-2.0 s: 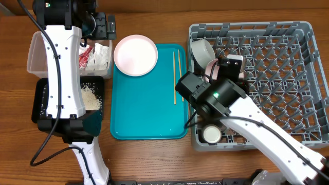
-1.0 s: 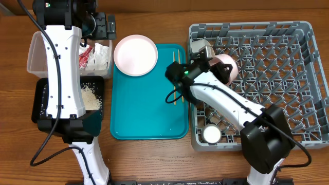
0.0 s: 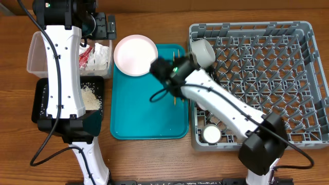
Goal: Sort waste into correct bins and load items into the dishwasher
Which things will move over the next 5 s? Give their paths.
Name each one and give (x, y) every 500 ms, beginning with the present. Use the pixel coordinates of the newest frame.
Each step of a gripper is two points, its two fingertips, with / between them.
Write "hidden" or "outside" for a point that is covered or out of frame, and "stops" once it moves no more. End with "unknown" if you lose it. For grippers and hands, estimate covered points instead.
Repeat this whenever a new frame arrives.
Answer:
pink plate: (136, 55) (136, 55) (136, 55) (134, 59) (144, 54) (174, 32) (234, 25) (244, 40) (239, 59) (236, 69) (236, 69)
robot's right gripper: (193, 87)/(218, 77) (147, 42)/(169, 43) (149, 63)/(159, 64) (153, 67)/(157, 68) (158, 71)/(158, 71) (195, 43)/(195, 43) (264, 32)/(264, 32) (258, 50)/(258, 50) (239, 58)/(255, 59) (229, 35)/(251, 38) (169, 62)/(183, 61)

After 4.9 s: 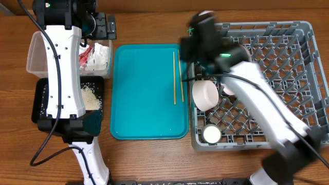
wooden chopstick: (174, 78) (174, 78) (173, 80) (183, 81) (211, 77) (223, 85) (224, 88) stops
wooden chopstick: (180, 76) (180, 76) (180, 76) (180, 76) (180, 76) (180, 76) (180, 76) (179, 76) (177, 77) (175, 77) (173, 71)
robot's right gripper: (179, 49)/(195, 49) (168, 79)/(179, 79) (171, 88)/(173, 88) (176, 90)/(176, 90) (209, 75)/(209, 75) (228, 86)/(241, 87) (191, 64)/(204, 63) (168, 77)/(178, 75) (172, 78)/(182, 76) (172, 80)/(180, 79) (174, 81)/(174, 81)

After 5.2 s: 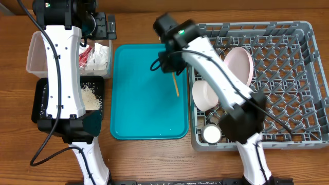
wooden chopstick: (172, 68) (197, 71) (223, 74) stops
robot's right gripper: (173, 69)/(173, 69) (223, 58)/(223, 58) (227, 66)/(240, 66) (208, 59)/(237, 62) (208, 65)/(238, 69) (226, 43)/(260, 44) (251, 61)/(283, 64) (243, 96)/(270, 96) (245, 99)/(273, 97) (239, 103)/(265, 103) (239, 103)/(265, 103)

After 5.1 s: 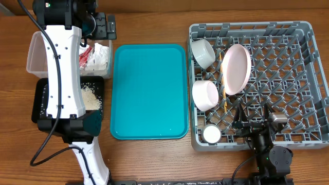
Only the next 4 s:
robot's left gripper: (83, 36)/(112, 33) (81, 30)/(111, 27) (80, 18)/(113, 20) (87, 84)/(117, 86) (93, 107)/(120, 109) stops

